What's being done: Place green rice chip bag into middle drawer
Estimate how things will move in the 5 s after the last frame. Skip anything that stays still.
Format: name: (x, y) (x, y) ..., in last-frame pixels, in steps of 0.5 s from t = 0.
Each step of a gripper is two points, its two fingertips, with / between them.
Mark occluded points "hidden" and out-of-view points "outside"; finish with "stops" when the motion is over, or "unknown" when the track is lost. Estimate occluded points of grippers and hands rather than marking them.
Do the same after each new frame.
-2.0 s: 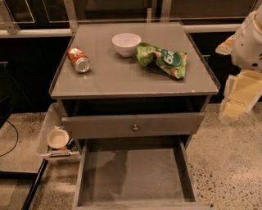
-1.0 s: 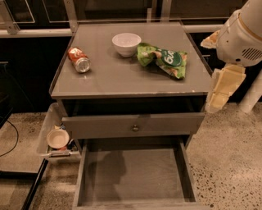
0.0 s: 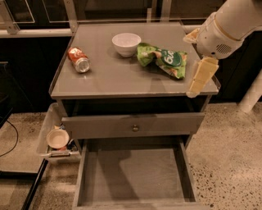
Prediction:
robot gripper: (190, 96)/(183, 39) (181, 92)/(182, 40) (172, 89)/(181, 42) (165, 85)/(178, 41) (161, 81)/(173, 41) (159, 78)/(169, 42) (157, 75)/(166, 46) (156, 70)/(161, 51) (158, 66)/(163, 51) (159, 63)/(165, 50) (161, 63)/(166, 49)

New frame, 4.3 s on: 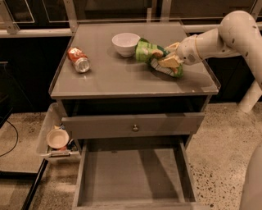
green rice chip bag: (159, 58) (160, 58) (161, 58) (164, 60) (175, 74) (184, 91) (187, 109) (186, 124) (173, 137) (163, 149) (161, 152)
robot gripper: (159, 63)/(164, 50) (160, 63)/(165, 49) (162, 63)/(166, 48) (166, 66)/(169, 49) (178, 81)/(179, 62) (187, 99)/(188, 80) (190, 116)/(190, 97) (188, 130)/(188, 113) (175, 143)/(175, 127) (163, 154)/(164, 140) (162, 157)/(163, 143)

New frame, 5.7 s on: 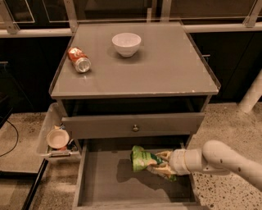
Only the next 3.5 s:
green rice chip bag: (153, 163) (149, 166) (150, 167) (150, 167) stops
robot gripper: (153, 168)/(155, 155) (148, 172)/(151, 159) (147, 172)/(151, 160) (147, 173)/(151, 160) (146, 174)/(150, 161) (147, 178)/(152, 159) (151, 187)/(156, 147) (158, 186)/(160, 140)

